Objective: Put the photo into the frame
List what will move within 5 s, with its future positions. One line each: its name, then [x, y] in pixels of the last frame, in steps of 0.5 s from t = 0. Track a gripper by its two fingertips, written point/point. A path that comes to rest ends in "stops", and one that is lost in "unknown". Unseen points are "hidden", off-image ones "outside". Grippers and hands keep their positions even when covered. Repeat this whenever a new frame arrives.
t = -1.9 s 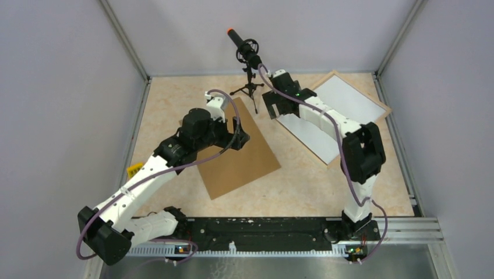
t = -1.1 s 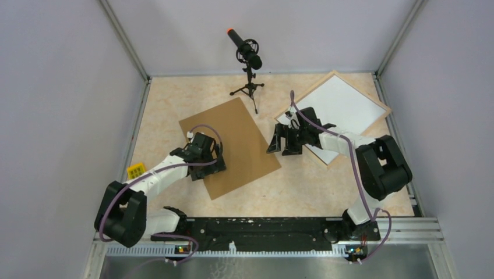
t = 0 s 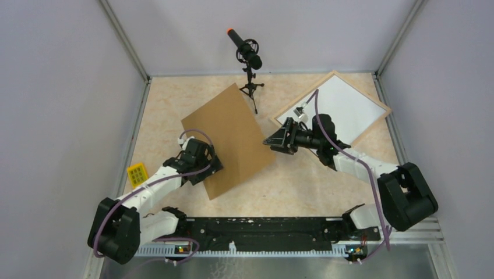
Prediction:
brown backing board: [226, 139] [229, 141] [232, 142] [235, 143] [265, 149] [308, 144] [361, 122] [346, 103] [339, 107] [337, 111] [336, 111]
robot's left gripper: [205, 179]/[222, 168] [209, 177]/[226, 167] [214, 178]/[230, 168] [215, 179]/[230, 171] [222, 167]/[236, 162] [244, 145]/[254, 145] [253, 153]/[266, 151] [254, 155]/[268, 153] [255, 159]/[267, 159] [256, 162]/[267, 163] [256, 162]/[266, 164]
robot's right gripper: [263, 142]/[269, 147] [259, 143]/[265, 147] [249, 158]/[254, 160] [258, 163]/[258, 163] [300, 156]/[300, 156] [343, 129]/[343, 129] [376, 87]/[376, 87] [330, 67]/[330, 67] [311, 78]/[311, 78] [299, 92]/[299, 92] [299, 91]/[299, 91]

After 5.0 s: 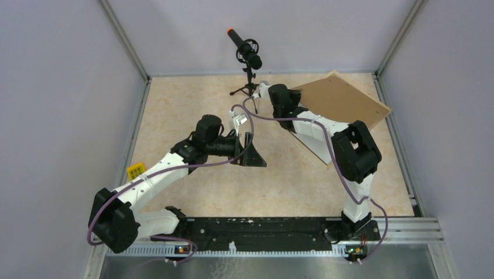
brown backing board: [336, 111] [335, 113] [334, 115] [333, 118] [333, 119] [333, 119] [333, 119] [341, 131] [343, 135] [343, 135] [332, 132]
wooden picture frame with white photo: [333, 116] [333, 116] [333, 116] [333, 116] [333, 116] [333, 116] [333, 116] [340, 129] [342, 133] [342, 133] [330, 130]
robot's left gripper: [256, 162]/[266, 164] [256, 163]/[266, 164] [254, 165]/[265, 166] [251, 166]/[263, 166] [251, 167]/[263, 166] [252, 164]/[267, 163] [250, 162]/[266, 162] [252, 164]/[267, 165] [266, 154]/[282, 154] [288, 137]/[303, 139] [291, 140]/[304, 140]
robot's right gripper: [299, 91]/[299, 91] [298, 90]/[298, 89] [288, 110]/[296, 91] [278, 117]/[292, 101] [295, 119]/[314, 120] [298, 107]/[307, 112] [268, 96]/[278, 101] [271, 134]/[283, 138] [351, 120]/[366, 132] [374, 143]/[387, 159] [361, 140]/[373, 153]

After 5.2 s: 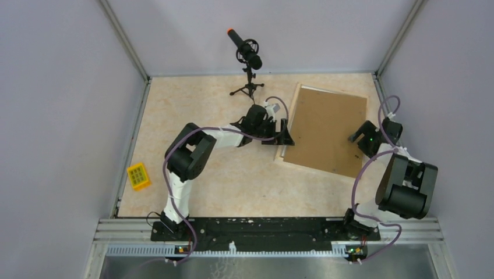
robot's left gripper: [281, 144]/[295, 144] [269, 157]/[285, 159] [267, 160]/[282, 163] [268, 161]/[283, 163] [269, 162]/[284, 164] [262, 164]/[275, 165] [263, 162]/[269, 162] stops
robot's right gripper: [348, 138]/[361, 150] [344, 148]/[359, 162] [343, 160]/[357, 173] [341, 162]/[356, 176] [334, 159]/[345, 172] [306, 163]/[316, 169] [286, 156]/[292, 159] [280, 146]/[284, 148] [282, 140]/[294, 144] [346, 155]/[363, 169] [340, 174]/[352, 186]

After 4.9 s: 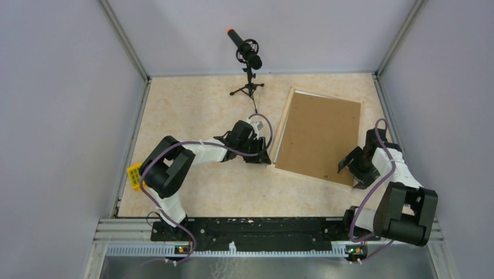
robot's right gripper: [340, 173]/[354, 187] [338, 172]/[349, 184] [333, 171]/[345, 182] [334, 163]/[350, 173] [301, 168]/[315, 166] [301, 168]/[314, 165] [307, 162]/[318, 161] [301, 149]/[318, 152] [282, 145]/[285, 146] [274, 140]/[277, 141] [277, 137]/[280, 139]

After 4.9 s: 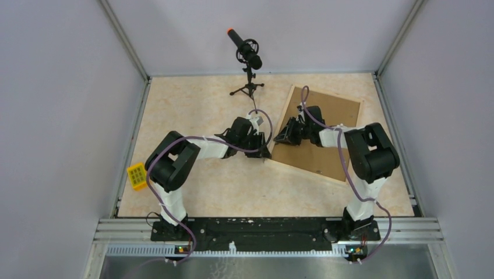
robot's left gripper: [266, 157]/[271, 157] [266, 157]/[271, 157] [266, 157]/[271, 157] [266, 157]/[272, 157] [278, 177]/[285, 176] [273, 140]/[286, 139] [281, 130]/[288, 131] stops
robot's right gripper: [275, 139]/[278, 141] [278, 145]/[282, 147] [274, 140]/[277, 142] [291, 131]/[299, 135] [299, 136]/[312, 140] [297, 113]/[303, 119] [297, 110]/[300, 113] [294, 104]/[297, 107] [290, 102]/[293, 105] [289, 103]/[292, 105] [295, 106]/[299, 109]

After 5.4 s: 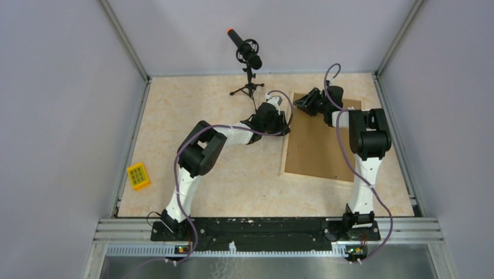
brown backing board: [325, 136] [325, 136] [325, 136] [325, 136] [325, 136] [325, 136] [330, 136] [334, 138] [335, 143] stops
wooden picture frame with white photo: [325, 136] [325, 136] [325, 136] [325, 136] [325, 136] [325, 136] [330, 136] [334, 138] [335, 143] stops
robot's left gripper: [284, 130]/[289, 131] [284, 131]/[289, 131] [285, 131]/[289, 131] [280, 132]/[288, 132] [251, 130]/[267, 130] [243, 128]/[259, 126] [239, 125]/[254, 123] [238, 125]/[254, 123] [240, 127]/[255, 125] [255, 130]/[268, 129] [261, 132]/[272, 131]
robot's right gripper: [294, 103]/[297, 106] [292, 104]/[295, 107] [289, 104]/[292, 107] [290, 102]/[299, 107] [288, 130]/[302, 132] [281, 126]/[292, 127] [289, 128]/[290, 128] [303, 143]/[303, 142] [312, 168]/[312, 167] [309, 163]/[320, 151] [289, 115]/[309, 118]

